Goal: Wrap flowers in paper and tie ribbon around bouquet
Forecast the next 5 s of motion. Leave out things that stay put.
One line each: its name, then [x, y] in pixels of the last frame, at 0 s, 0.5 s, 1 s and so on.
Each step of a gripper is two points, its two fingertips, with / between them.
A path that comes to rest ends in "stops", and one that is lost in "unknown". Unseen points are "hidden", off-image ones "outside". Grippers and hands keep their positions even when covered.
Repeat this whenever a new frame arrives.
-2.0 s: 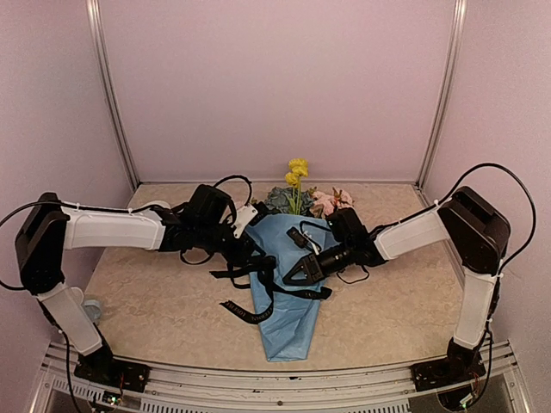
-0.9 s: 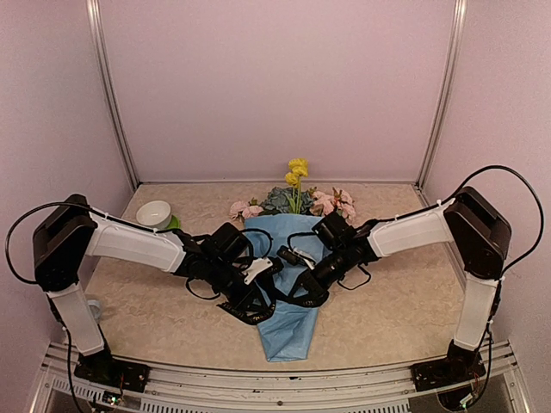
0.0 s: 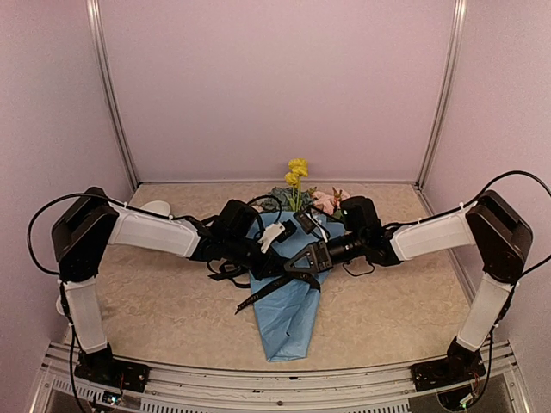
black printed ribbon: [269, 279] [269, 270] [269, 269] [270, 269] [272, 269] [274, 268] [276, 268] [278, 268] [278, 268] [279, 268] [282, 271]
robot's left gripper: [288, 270]/[289, 270] [292, 256]/[292, 256] [294, 253]/[295, 254] [295, 254]/[295, 254] [294, 254]/[294, 255] [292, 252]/[292, 253] [273, 239]/[278, 243] [233, 247]/[241, 250] [223, 262]/[231, 265] [228, 261]/[238, 264] [238, 268]/[238, 268]
robot's right gripper: [286, 268]/[286, 268] [292, 265]/[299, 264] [307, 243]/[309, 243] [304, 259]/[306, 259] [292, 260]/[297, 261] [292, 260]/[292, 260] [305, 258]/[305, 258] [312, 260]/[313, 260] stops

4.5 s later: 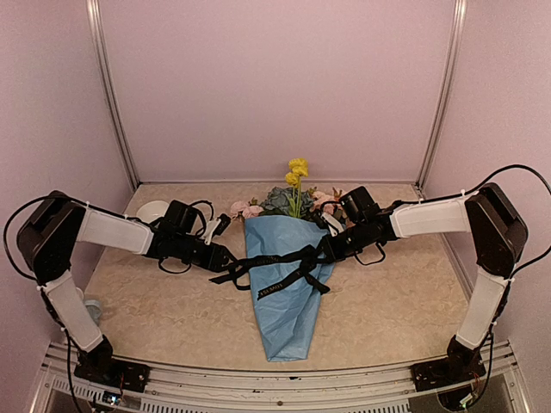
black printed ribbon: [279, 268] [282, 271] [285, 275] [286, 279] [285, 278] [285, 275] [285, 274] [284, 275] [285, 274] [284, 277] [283, 280]
robot's left gripper: [228, 261]/[238, 264] [238, 268]/[238, 268] [279, 293]/[279, 293] [259, 266]/[271, 293] [262, 255]/[270, 267] [269, 257]/[270, 258] [274, 256]/[274, 256] stops
robot's right gripper: [312, 260]/[313, 259] [312, 260]/[313, 260] [313, 259]/[313, 259] [313, 258]/[313, 258] [311, 256]/[312, 256] [310, 248]/[313, 247] [298, 239]/[301, 239] [290, 245]/[299, 243] [303, 237]/[316, 235] [314, 250]/[325, 248] [311, 261]/[311, 261]

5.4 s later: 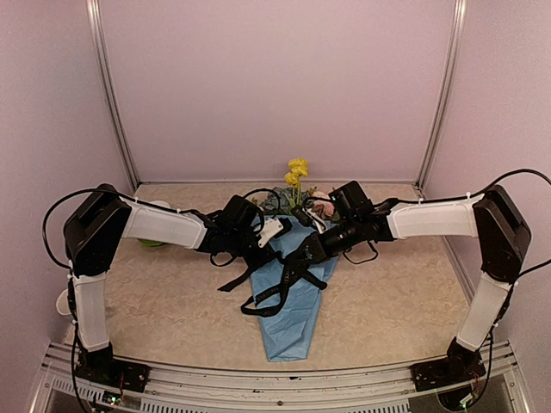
robot's left gripper: [274, 256]/[275, 257] [272, 258]/[272, 258] [276, 255]/[276, 255] [275, 259]/[276, 260] [275, 260]/[275, 260] [275, 261]/[275, 261] [275, 260]/[276, 260] [273, 259]/[273, 259] [261, 253]/[265, 259] [270, 232]/[281, 256] [289, 248]/[291, 254]
robot's right gripper: [291, 262]/[291, 262] [281, 263]/[291, 263] [285, 256]/[295, 255] [309, 250]/[310, 250] [314, 277]/[315, 277] [304, 276]/[310, 276] [289, 267]/[297, 268] [294, 265]/[294, 265] [300, 262]/[300, 262] stops

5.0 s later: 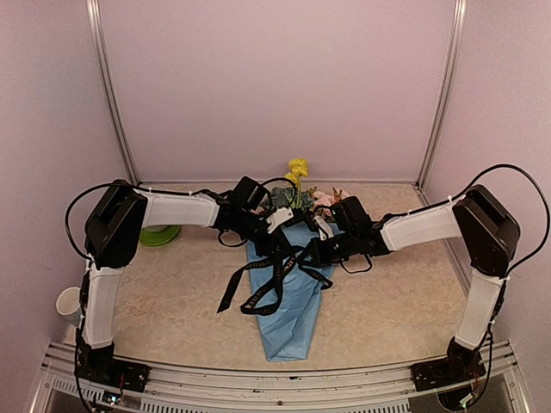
black printed ribbon: [275, 277] [273, 270] [270, 264] [269, 262] [269, 262] [269, 262] [270, 262] [273, 260] [275, 261] [275, 264] [274, 267]
robot's left gripper: [290, 250]/[291, 254] [287, 250]/[287, 250] [280, 226]/[280, 226] [280, 225]/[280, 226] [280, 226]/[281, 226] [281, 226]/[281, 226] [283, 228]/[283, 228] [283, 227]/[283, 228] [282, 233]/[282, 234] [280, 243]/[280, 243] [282, 250]/[282, 251]
robot's right gripper: [299, 260]/[299, 260] [296, 256]/[299, 256] [311, 242]/[318, 242] [304, 219]/[305, 220] [289, 245]/[289, 245] [282, 239]/[286, 241] [279, 238]/[280, 239] [290, 235]/[290, 235] [321, 217]/[322, 217] [325, 228]/[328, 227] [316, 228]/[321, 225]

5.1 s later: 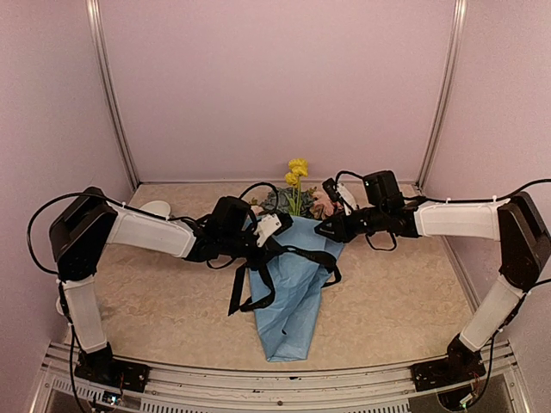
robot's left gripper: [282, 251]/[282, 252] [283, 252]/[283, 252] [284, 250]/[284, 251] [285, 249]/[285, 249] [286, 249]/[286, 249] [284, 250]/[286, 253] [273, 235]/[286, 263] [226, 256]/[246, 276] [211, 213]/[232, 222] [225, 267]/[243, 273] [237, 270]/[237, 270]
robot's right gripper: [316, 230]/[321, 227] [339, 240]/[344, 239] [341, 271]/[350, 267] [327, 274]/[337, 267] [325, 261]/[337, 252] [324, 249]/[324, 249] [330, 252]/[330, 252] [330, 254]/[330, 254] stops

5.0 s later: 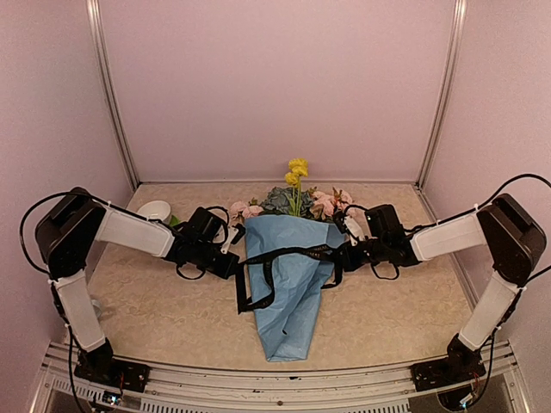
flower bouquet in blue paper: [290, 259] [292, 258] [295, 257] [300, 248] [301, 237] [301, 240] [301, 242] stops
black printed ribbon: [277, 266] [285, 262] [295, 274] [295, 268] [294, 262] [291, 269] [290, 272] [302, 276] [305, 278] [297, 277] [290, 276]
robot's left gripper: [238, 270]/[238, 270] [212, 266]/[212, 266] [187, 263]/[188, 263] [160, 248]/[160, 248] [140, 244]/[140, 244] [127, 249]/[127, 249] [123, 250]/[123, 250] [137, 239]/[137, 239] [226, 244]/[246, 261] [299, 203]/[322, 239] [313, 202]/[313, 202]
robot's right gripper: [332, 256]/[332, 256] [384, 245]/[385, 245] [432, 257]/[432, 257] [461, 261]/[461, 261] [472, 270]/[472, 270] [469, 277]/[469, 278] [470, 281]/[470, 281] [467, 251]/[467, 251] [378, 179]/[378, 179] [301, 161]/[301, 161] [307, 156]/[307, 152]

